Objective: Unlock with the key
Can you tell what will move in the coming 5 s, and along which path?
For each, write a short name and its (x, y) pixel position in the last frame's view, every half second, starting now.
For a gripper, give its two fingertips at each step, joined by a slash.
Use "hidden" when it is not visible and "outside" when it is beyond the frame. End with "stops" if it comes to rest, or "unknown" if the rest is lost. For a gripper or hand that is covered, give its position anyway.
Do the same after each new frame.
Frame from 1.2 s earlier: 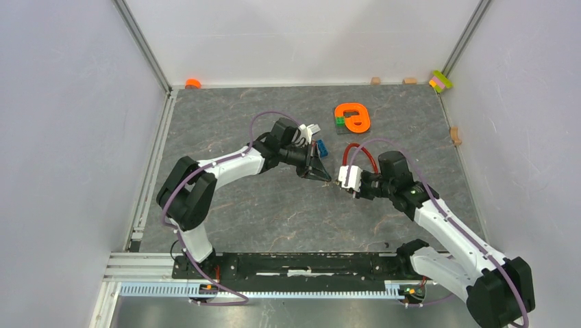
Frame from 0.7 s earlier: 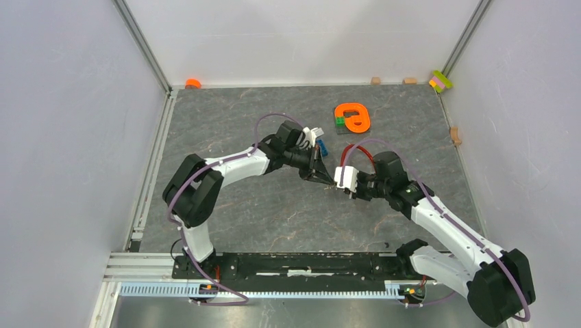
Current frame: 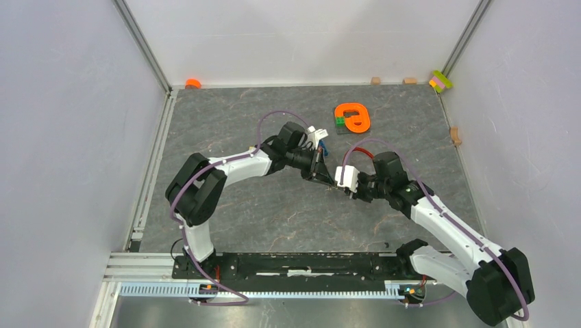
small silver keys: (331, 187) (332, 190) (332, 193) (331, 195) (329, 198) (327, 198) (319, 204) (316, 209) (315, 225) stops
robot's left gripper: (334, 184)/(334, 184) (334, 189)/(334, 189) (334, 190)/(334, 190) (330, 195)/(330, 195) (328, 198)/(328, 198) (326, 195)/(326, 195) (318, 203)/(318, 203) (315, 202)/(315, 202) (307, 201)/(310, 201) (303, 183)/(310, 186) (302, 182)/(309, 187)
robot's right gripper: (345, 191)/(346, 187) (344, 196)/(344, 192) (344, 197)/(344, 193) (338, 201)/(339, 197) (338, 203)/(338, 199) (342, 197)/(342, 193) (345, 204)/(346, 194) (346, 192)/(351, 177) (350, 157)/(359, 143) (350, 143)/(359, 132) (357, 153)/(364, 144)

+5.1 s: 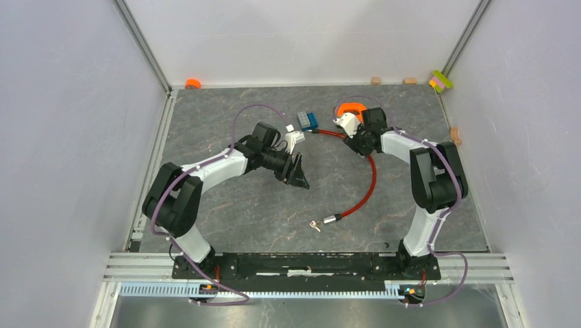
red cable lock: (354, 173) (365, 172) (378, 172) stops
small silver keys: (315, 225) (330, 225) (354, 230) (357, 230) stops
robot's left gripper: (302, 182)/(309, 187) (302, 181)/(309, 186) (301, 179)/(308, 184) (293, 166)/(305, 175) (262, 134)/(282, 145) (232, 122)/(256, 129) (216, 127)/(242, 132) stops
robot's right gripper: (359, 152)/(366, 144) (379, 149)/(380, 148) (388, 144)/(389, 143) (379, 147)/(389, 137) (380, 122)/(402, 107) (383, 119)/(409, 109) (381, 120)/(408, 108) (380, 130)/(408, 118) stops

